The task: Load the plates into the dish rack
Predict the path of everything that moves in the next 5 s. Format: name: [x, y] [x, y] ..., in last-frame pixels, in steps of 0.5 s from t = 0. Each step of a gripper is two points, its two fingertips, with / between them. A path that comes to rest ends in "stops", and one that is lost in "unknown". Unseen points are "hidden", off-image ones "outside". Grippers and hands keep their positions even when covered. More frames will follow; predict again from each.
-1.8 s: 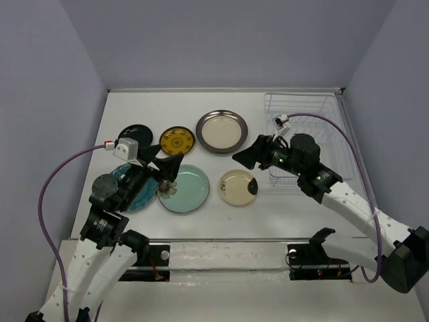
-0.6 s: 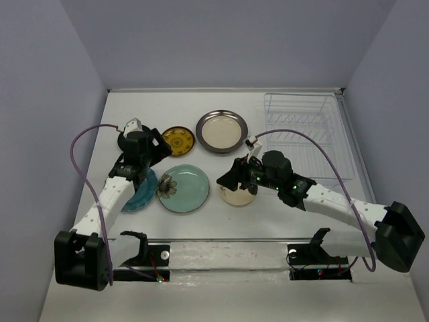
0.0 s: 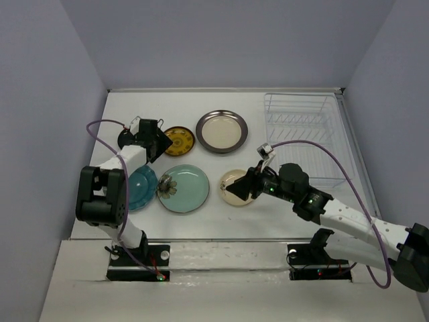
small yellow patterned plate: [177, 141] [180, 138] [174, 136] [186, 151] [200, 155] [260, 117] [291, 108] [284, 114] [278, 121] stops
robot's left gripper: [158, 153]/[169, 143] [165, 147]/[166, 146] [152, 143]/[152, 143] [168, 162]/[168, 162] [176, 164]/[180, 164] [167, 159]/[184, 160] [171, 162]/[188, 165] [170, 163]/[188, 165] stops
robot's right gripper: [225, 188]/[232, 183] [225, 188]/[232, 183] [224, 183]/[237, 177] [210, 165]/[225, 160] [210, 164]/[210, 164] [266, 127]/[266, 127] [305, 116]/[305, 116] [294, 121]/[294, 121] [284, 119]/[294, 122] [231, 133]/[241, 131] [205, 179]/[213, 176]

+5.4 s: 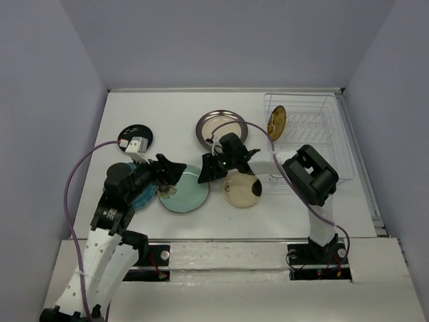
light green flower plate: [183, 188] [180, 193] [193, 176] [257, 105] [347, 76] [348, 88] [339, 103] [334, 111] [343, 107] [335, 113] [330, 118]
robot's left gripper: [167, 162]/[185, 164] [167, 162]/[185, 164] [167, 162]/[185, 164] [168, 163]/[186, 166] [174, 166]/[191, 172] [179, 170]/[195, 178] stops
robot's right gripper: [198, 182]/[205, 180] [200, 182]/[200, 182] [210, 164]/[210, 164] [282, 101]/[282, 101] [371, 79]/[371, 79] [373, 79]/[373, 79] [360, 94]/[360, 94] [353, 100]/[353, 100] [364, 94]/[364, 94] [354, 102]/[354, 102] [338, 108]/[347, 108]

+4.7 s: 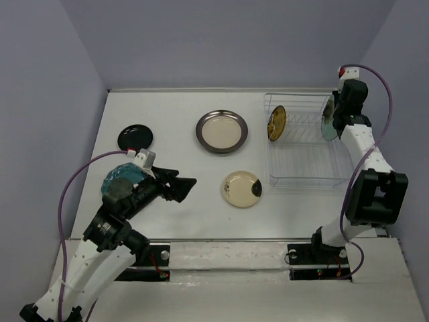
small cream plate with dark patch: [242, 189] [242, 189] [242, 189] [242, 189] [233, 186] [224, 181] [222, 168] [272, 126] hidden hidden [290, 123]
robot's left gripper: [179, 171]/[196, 179] [180, 172]/[198, 176] [196, 187]/[210, 185] [214, 186]/[226, 185] [224, 177]/[224, 177] [207, 169]/[207, 169] [190, 171]/[207, 173] [170, 166]/[190, 170] [170, 167]/[191, 172] [167, 165]/[188, 167] [166, 163]/[186, 164]
robot's right gripper: [350, 104]/[350, 104] [334, 101]/[352, 105] [307, 99]/[323, 107] [282, 141]/[293, 144] [268, 158]/[274, 159] [232, 175]/[243, 170] [232, 170]/[232, 170] [311, 100]/[312, 100] [304, 111]/[305, 111] [300, 120]/[300, 120] [291, 118]/[306, 122]

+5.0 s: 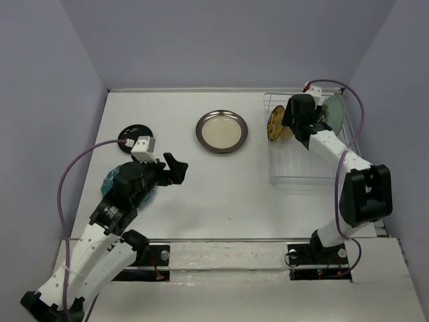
small black plate: [135, 139] [135, 139] [135, 139] [135, 139] [140, 134] [166, 121] [194, 132] [216, 151] [235, 136] hidden hidden
robot's left gripper: [166, 163]/[186, 164] [166, 149]/[186, 144] [120, 154]/[131, 138] [112, 148]/[120, 138] [125, 137]/[125, 137] [139, 118]/[139, 118] [185, 139]/[185, 139] [192, 153]/[192, 153] [179, 156]/[195, 159] [173, 160]/[191, 163] [174, 160]/[191, 164]
robot's right gripper: [291, 118]/[306, 122] [287, 128]/[300, 133] [277, 139]/[289, 141] [277, 140]/[288, 142] [276, 140]/[286, 142] [265, 142]/[276, 141] [227, 154]/[239, 151] [217, 160]/[219, 159] [254, 130]/[254, 130] [308, 105]/[308, 105] [297, 119]/[298, 119]

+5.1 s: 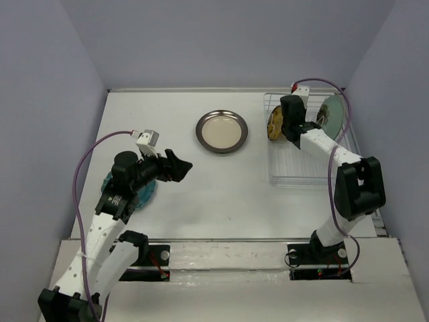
teal scalloped plate: [129, 187] [129, 187] [129, 187] [129, 187] [125, 188] [126, 192] [198, 134] [321, 70] [314, 99] [307, 111] [303, 118]
robot's left gripper: [174, 160]/[191, 164] [173, 160]/[191, 164] [144, 154]/[166, 152] [130, 153]/[153, 149] [133, 153]/[156, 150] [134, 153]/[157, 150] [135, 153]/[158, 151] [136, 154]/[159, 152] [136, 154]/[159, 152] [137, 154]/[160, 153] [146, 155]/[168, 153]
robot's right gripper: [296, 120]/[298, 120] [296, 110]/[307, 112] [200, 146]/[214, 143] [156, 184]/[165, 184] [138, 185]/[145, 187] [147, 192]/[147, 192] [215, 141]/[215, 141] [329, 85]/[329, 85] [327, 102]/[327, 102] [318, 112]/[318, 112] [311, 119]/[312, 119]

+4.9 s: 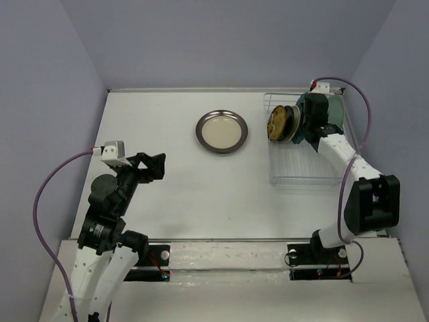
large cream plate with metallic rim: [222, 131] [222, 131] [222, 131] [222, 131] [216, 138] [213, 145] [214, 151] [219, 153] [313, 80] [332, 78] [317, 105]
robot's left gripper: [142, 155]/[164, 153] [171, 162]/[187, 155] [180, 153]/[193, 142] [196, 142]/[203, 136] [200, 139]/[200, 139] [189, 158]/[189, 158] [192, 154]/[192, 154] [186, 157]/[196, 153] [169, 160]/[186, 164] [172, 165]/[189, 173] [174, 166]/[190, 175]
robot's right gripper: [312, 117]/[312, 117] [307, 112]/[320, 116] [304, 122]/[316, 128] [293, 134]/[303, 137] [275, 138]/[284, 140] [243, 147]/[256, 148] [231, 153]/[242, 154] [240, 150]/[240, 150] [331, 87]/[331, 87] [350, 79]/[350, 79] [330, 106]/[330, 106]

